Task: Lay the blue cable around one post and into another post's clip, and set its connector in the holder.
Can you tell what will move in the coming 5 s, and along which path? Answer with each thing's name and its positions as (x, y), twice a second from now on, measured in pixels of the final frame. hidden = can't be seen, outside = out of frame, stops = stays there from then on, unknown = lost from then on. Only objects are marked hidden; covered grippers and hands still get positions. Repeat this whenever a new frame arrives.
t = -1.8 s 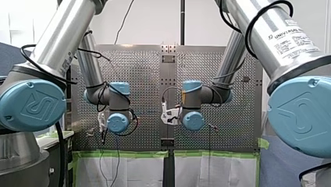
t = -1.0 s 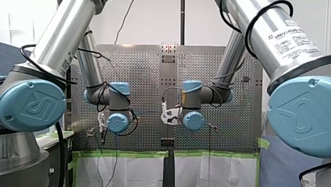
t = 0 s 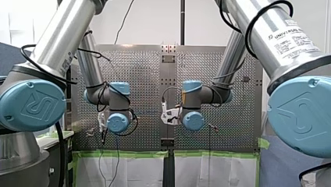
blue cable: (118, 152) (117, 152) (118, 152) (117, 152) (117, 152) (118, 152) (117, 152) (117, 154) (116, 155) (115, 151) (114, 141)
robot's left gripper: (130, 114) (130, 114) (130, 114) (130, 114) (130, 114) (130, 114) (130, 114) (132, 116) (131, 122) (128, 115) (124, 101)
robot's right gripper: (179, 111) (179, 111) (179, 111) (179, 111) (179, 111) (179, 111) (179, 111) (176, 117) (177, 124) (182, 115) (175, 94)

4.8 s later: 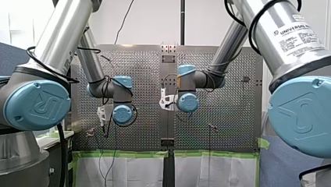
blue cable: (115, 145) (111, 134) (107, 124) (103, 115) (97, 107) (88, 99) (84, 93) (80, 92) (78, 93) (79, 96) (81, 100)
robot's left gripper: (126, 107) (119, 93) (116, 78) (109, 64) (102, 54) (94, 38) (89, 37) (84, 39) (82, 47) (88, 53) (90, 63)
robot's right gripper: (179, 103) (171, 80) (166, 70) (162, 62) (157, 50) (151, 46) (145, 46) (145, 45) (147, 38) (147, 47) (147, 57)

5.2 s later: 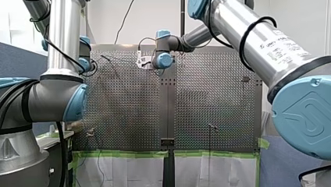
blue cable: (83, 101) (86, 103) (89, 105) (94, 105) (103, 103) (113, 98) (116, 98) (121, 98) (126, 98) (130, 99) (135, 100)
robot's left gripper: (91, 66) (94, 70) (100, 70) (98, 73) stops
robot's right gripper: (149, 64) (151, 76) (154, 84) (165, 91) (182, 97) (197, 103) (205, 111) (221, 120) (232, 127) (246, 145) (255, 160)

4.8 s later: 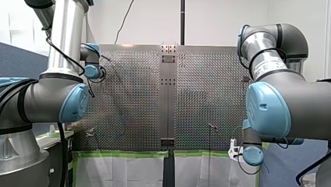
blue cable: (133, 99) (138, 101) (143, 103) (144, 105) (141, 107) stops
robot's right gripper: (252, 156) (255, 164) (259, 175) (263, 185) (250, 172) (252, 162) (242, 144) (240, 130) (235, 117) (231, 107) (235, 111)

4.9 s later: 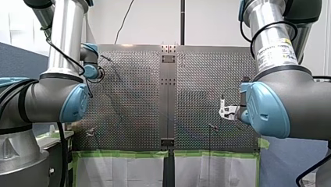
robot's left gripper: (99, 74) (99, 74) (99, 74) (99, 74) (99, 74) (99, 75) (100, 76) (101, 77) (103, 77) (101, 84) (100, 88)
robot's right gripper: (233, 110) (240, 120) (243, 123) (243, 134) (237, 136) (233, 122) (230, 108) (230, 105) (229, 106) (227, 105) (224, 105)

